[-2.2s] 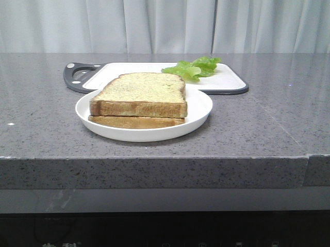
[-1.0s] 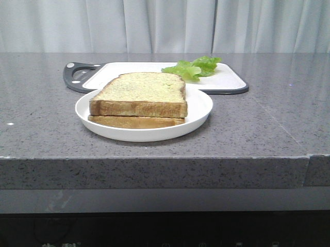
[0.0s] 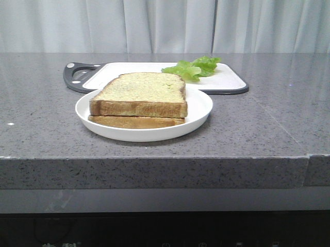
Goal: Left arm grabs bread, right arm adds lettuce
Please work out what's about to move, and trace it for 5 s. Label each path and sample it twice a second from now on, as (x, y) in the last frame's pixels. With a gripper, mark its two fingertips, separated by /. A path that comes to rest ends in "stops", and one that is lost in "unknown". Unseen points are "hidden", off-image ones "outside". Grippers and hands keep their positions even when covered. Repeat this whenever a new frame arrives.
slice of bread: (140, 95) (140, 95) (140, 95) (140, 95) (140, 95) (140, 94) (127, 67) (81, 23) (38, 27) stops
robot's left gripper: outside outside (16, 32)/(37, 15) (91, 70)/(112, 58) (104, 92)/(124, 81) (112, 95)/(123, 89) (115, 68)/(117, 67) outside outside stops
robot's right gripper: outside outside outside outside outside outside outside outside (292, 8)/(321, 18) (225, 37)/(245, 50) (202, 57)/(218, 69)

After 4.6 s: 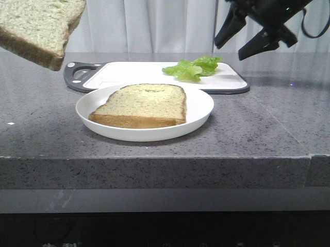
slice of bread: (36, 28) (36, 28) (32, 30) (30, 31) (30, 31) (30, 31) (45, 25) (93, 22) (115, 45) (128, 69) (136, 83)
green lettuce leaf: (193, 68) (193, 68) (194, 36) (184, 8) (145, 17) (136, 62) (145, 93) (153, 92) (153, 93) (153, 95) (154, 96)
robot's left gripper: outside outside outside outside outside outside outside outside (109, 60)/(111, 58) (107, 81)/(117, 62) (5, 23)/(26, 6)
robot's right gripper: (218, 43)/(237, 56) (196, 56)/(212, 68) (200, 58)/(202, 59) outside outside (151, 51)/(152, 54) (161, 58)/(177, 77) outside/(230, 6) outside outside/(250, 2) outside

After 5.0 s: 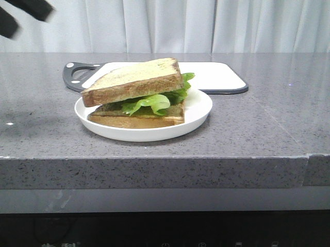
robot's left gripper: (9, 25)/(30, 8) outside outside outside outside outside outside stops

